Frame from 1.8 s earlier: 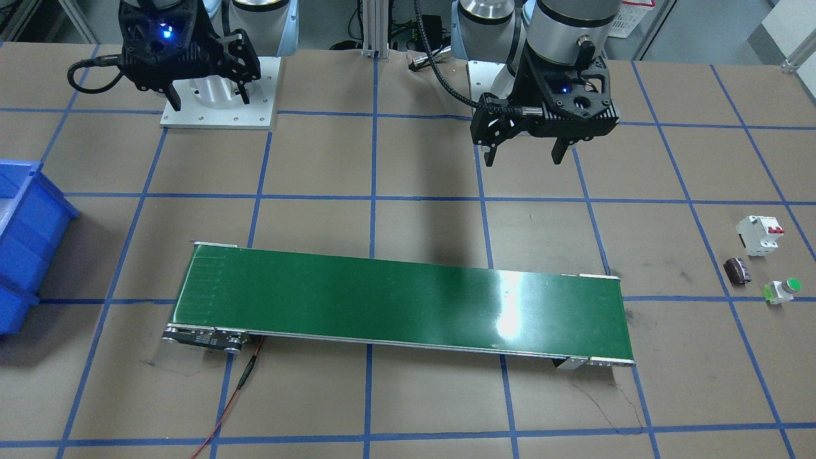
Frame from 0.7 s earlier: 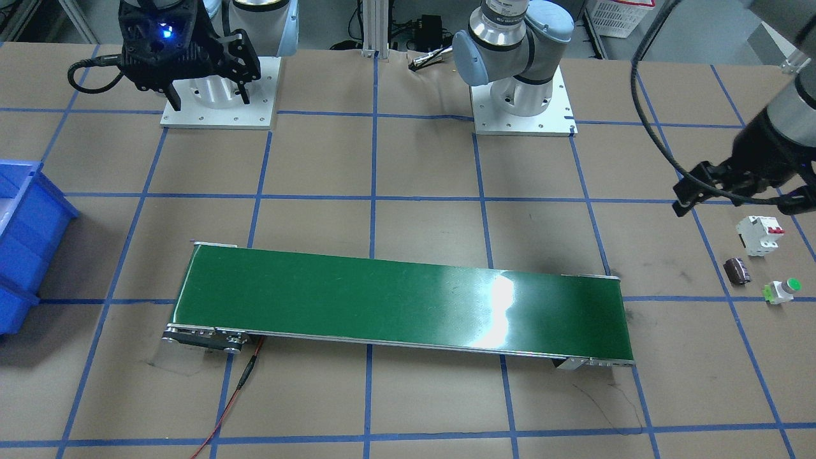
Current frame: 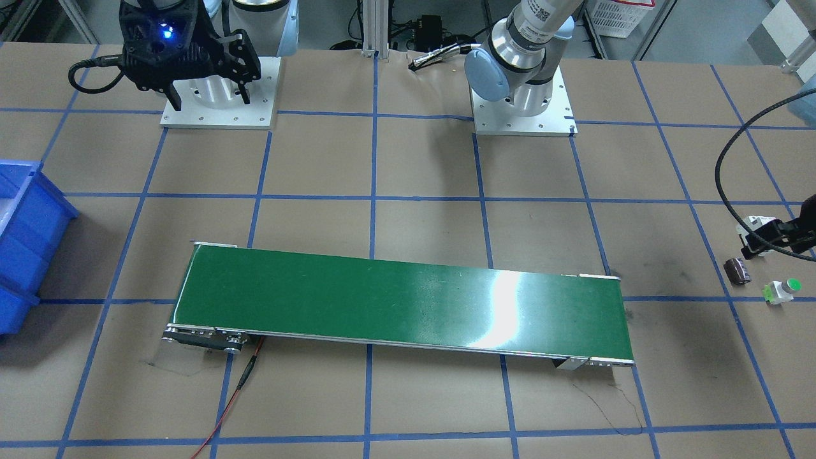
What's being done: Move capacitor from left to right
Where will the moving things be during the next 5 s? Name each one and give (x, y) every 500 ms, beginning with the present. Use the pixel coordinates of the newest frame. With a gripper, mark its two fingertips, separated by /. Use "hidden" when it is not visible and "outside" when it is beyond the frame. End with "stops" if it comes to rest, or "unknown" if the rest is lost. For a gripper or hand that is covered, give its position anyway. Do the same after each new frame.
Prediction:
dark cylindrical capacitor: (737, 270) (737, 270) (737, 270) (737, 270) (737, 270) (737, 270) (737, 270) (722, 276) (699, 284) (675, 293) hidden
robot's left gripper: (790, 251)/(745, 256) (767, 263)/(727, 265) (757, 268)/(719, 269) (760, 273)/(720, 273) (759, 271)/(720, 271) (754, 271)/(716, 271) (744, 272)/(719, 272) (747, 271)/(733, 271) (746, 265)/(729, 266) (684, 291)/(665, 288) (638, 316)/(618, 311)

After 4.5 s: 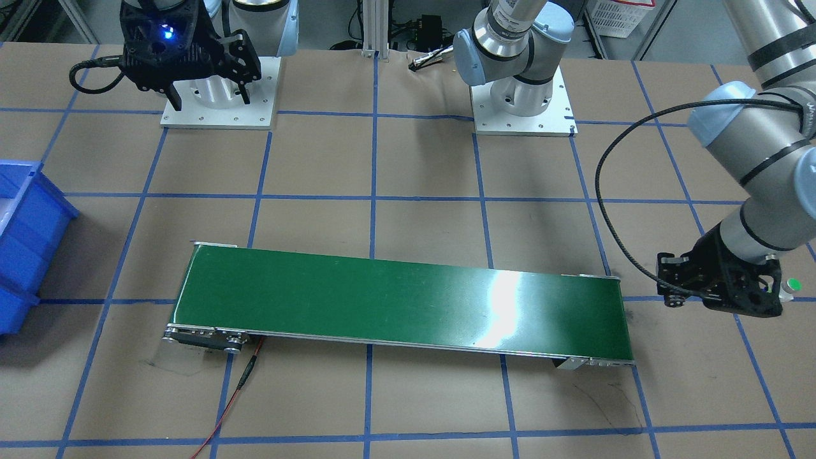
dark cylindrical capacitor: (673, 293) hidden hidden hidden hidden (586, 305) (568, 305) (539, 303) (515, 301) (490, 299) (465, 296)
robot's left gripper: (679, 293)/(659, 290) (637, 318)/(617, 313) (618, 325)/(599, 321) (610, 320)/(591, 317) (608, 318)/(590, 316) (594, 310)/(576, 308) (593, 305)/(559, 303) (597, 267)/(546, 266) (595, 224)/(538, 229) (574, 192)/(514, 197) (566, 175)/(505, 177)
robot's right gripper: (249, 104)/(186, 111) (249, 106)/(187, 112) (251, 108)/(189, 115) (261, 122)/(201, 130) (253, 186)/(196, 196) (269, 244)/(218, 258) (273, 274)/(226, 287) (278, 276)/(233, 285) (277, 280)/(233, 285) stops

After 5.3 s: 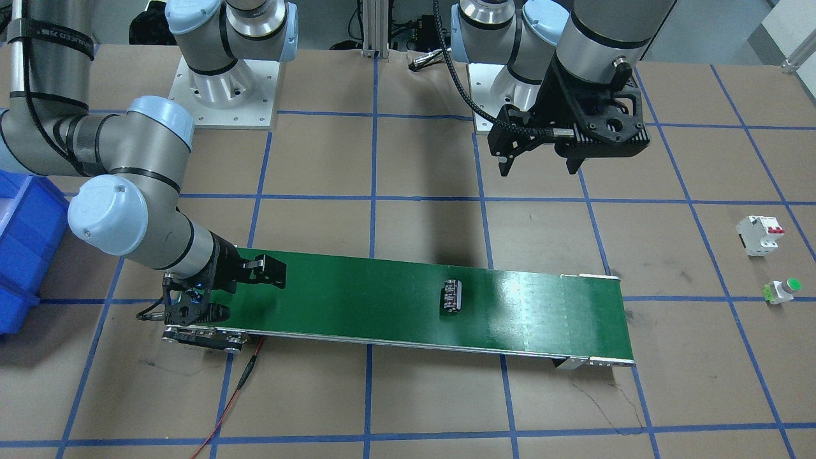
dark cylindrical capacitor: (451, 295) (428, 293) (404, 291) (380, 289) (358, 287) (335, 286) (311, 285) (287, 284) hidden hidden hidden
robot's right gripper: (286, 284)/(241, 288) (291, 282)/(245, 287) (291, 283)/(245, 288) (289, 284)/(242, 290) (294, 282)/(248, 287) (325, 273)/(278, 276) (329, 276)/(282, 278) (312, 282)/(265, 284) (294, 285)/(250, 289) (270, 284)/(245, 286) (231, 282)/(213, 284)

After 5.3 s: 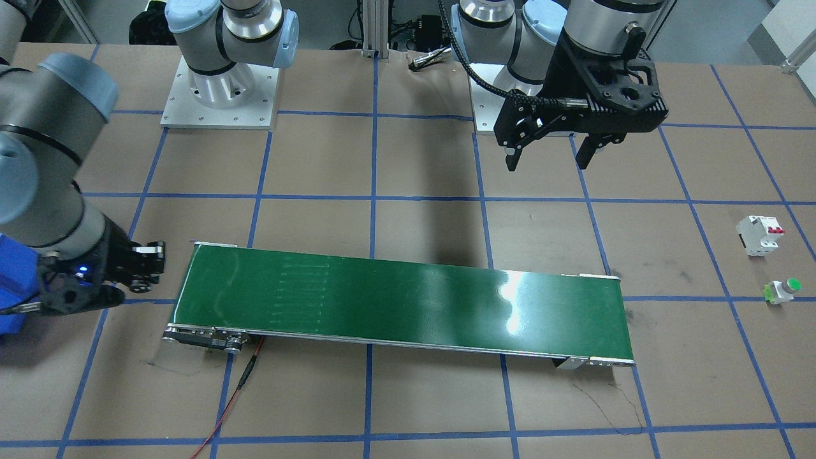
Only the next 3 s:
robot's right gripper: (160, 280)/(140, 283) outside outside outside (8, 189)/outside (106, 131)/(37, 148) (223, 112)/(157, 121)

